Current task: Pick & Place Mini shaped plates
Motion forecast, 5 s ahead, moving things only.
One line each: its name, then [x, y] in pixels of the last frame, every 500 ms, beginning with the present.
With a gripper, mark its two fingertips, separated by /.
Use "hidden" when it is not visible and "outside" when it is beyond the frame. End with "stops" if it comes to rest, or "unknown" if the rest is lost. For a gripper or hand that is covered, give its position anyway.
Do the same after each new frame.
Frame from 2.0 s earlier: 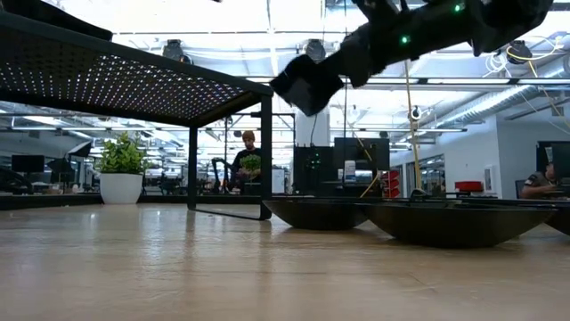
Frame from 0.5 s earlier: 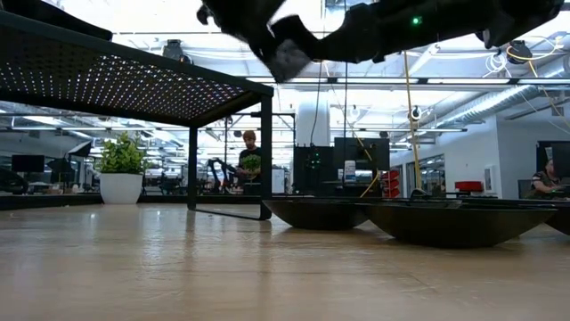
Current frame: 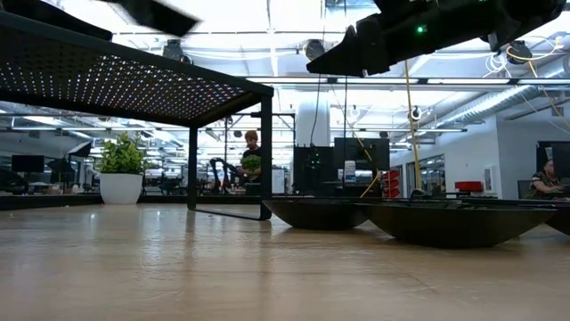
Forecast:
black hexagonal mini plate: [156, 12] [80, 0] [55, 20] stops
robot's left gripper: [132, 28]/[133, 28] outside outside [10, 16]/outside outside [65, 36]/[76, 18] [62, 49]/[73, 32] outside [129, 45]/[128, 17] [132, 36]/[120, 7] [111, 72]/[107, 49]
robot's right gripper: [307, 68]/[319, 66] [308, 67]/[319, 65] [307, 65]/[319, 64] [307, 67]/[319, 65] [308, 68]/[319, 66] [308, 67]/[319, 66] [308, 66]/[318, 65] [308, 67]/[319, 65] [307, 74]/[317, 74] [348, 80]/[355, 80] [421, 158]/[435, 155]

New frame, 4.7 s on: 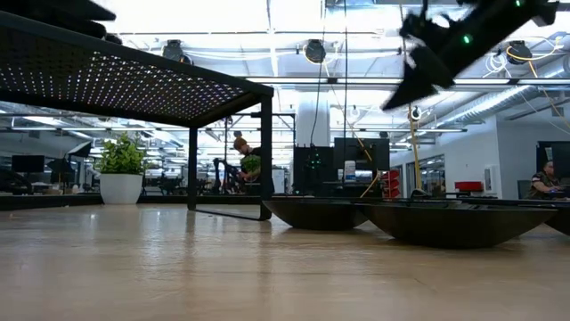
black shaped mini plate: hidden hidden hidden hidden hidden [376, 126] [300, 47] [206, 53] [185, 74] [187, 83] [189, 84]
robot's left gripper: [119, 41]/[109, 16] [111, 76]/[109, 54] stops
robot's right gripper: [383, 109]/[391, 108] [436, 176]/[453, 172] [443, 202]/[463, 202] [449, 210]/[458, 210] [431, 195]/[431, 195] [379, 126]/[379, 126] [311, 38]/[311, 38] [217, 66]/[217, 66] [207, 72]/[208, 74] [231, 85]/[235, 91] [303, 103]/[305, 107]

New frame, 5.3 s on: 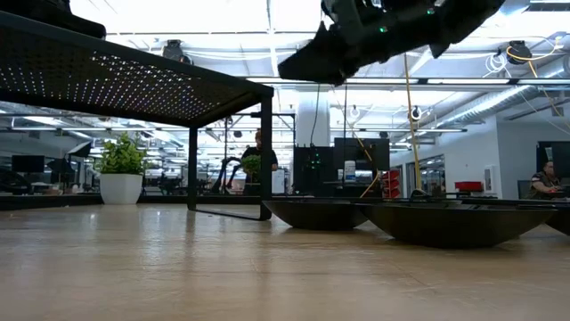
black shaped mini plate: [189, 84] [189, 84] [182, 84] [179, 84] stops
robot's right gripper: [278, 68]/[280, 74] [247, 92]/[247, 92] [215, 85]/[215, 85] [221, 87]/[221, 87] [215, 68]/[215, 68] [211, 70]/[211, 70] [226, 94]/[226, 94] [322, 122]/[322, 123] [375, 186]/[380, 185] [378, 197]/[383, 198] [372, 210]/[376, 211]

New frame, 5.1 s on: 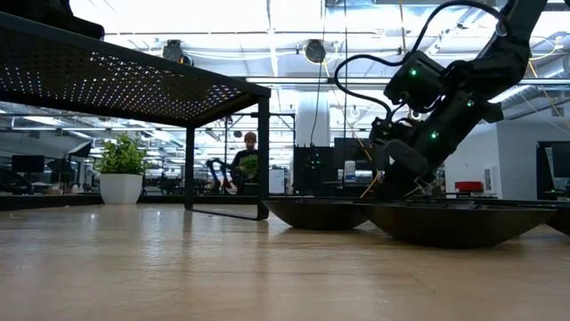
black shaped mini plate: hidden [365, 203] [305, 130] [245, 57] [216, 52] [194, 65] [176, 76] stops
robot's right gripper: [373, 210]/[376, 211] [367, 203]/[367, 203] [323, 106]/[323, 106] [255, 42]/[255, 42] [200, 52]/[200, 52] [196, 55]/[198, 60] [207, 57]/[210, 68] [366, 107]/[360, 113] [499, 182]/[496, 185] [562, 200]/[564, 197] [558, 200]/[559, 198]

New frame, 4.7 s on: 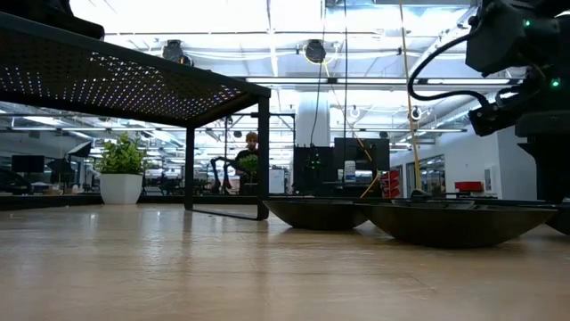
black angular mini plate: hidden hidden hidden [503, 195] [412, 102] [292, 6] [212, 16] [200, 28] [203, 37] [205, 45] [202, 51]
robot's right gripper: [558, 201]/[559, 197] [564, 211]/[564, 209] [564, 217]/[564, 217] [495, 188]/[495, 188] [394, 103]/[394, 103] outside outside [203, 13]/[203, 13] [208, 26]/[208, 26] [209, 30]/[209, 30] [209, 30]/[209, 31]

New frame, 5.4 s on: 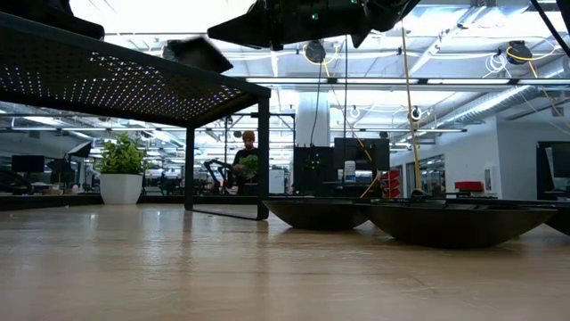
black angular mini plate: [200, 56] [201, 79] [201, 79] [201, 79] [201, 79] [202, 78] [203, 75] [203, 74] [203, 73] [199, 73] [194, 62]
robot's right gripper: [209, 30]/[209, 32] [220, 33]/[221, 36] [245, 93]/[248, 92] [250, 87]/[256, 105] [228, 84]/[235, 106] [224, 98]/[232, 119] [218, 87]/[223, 105] [216, 85]/[218, 100] [219, 97]/[221, 108] [220, 101]/[220, 101] [220, 80]/[220, 80]

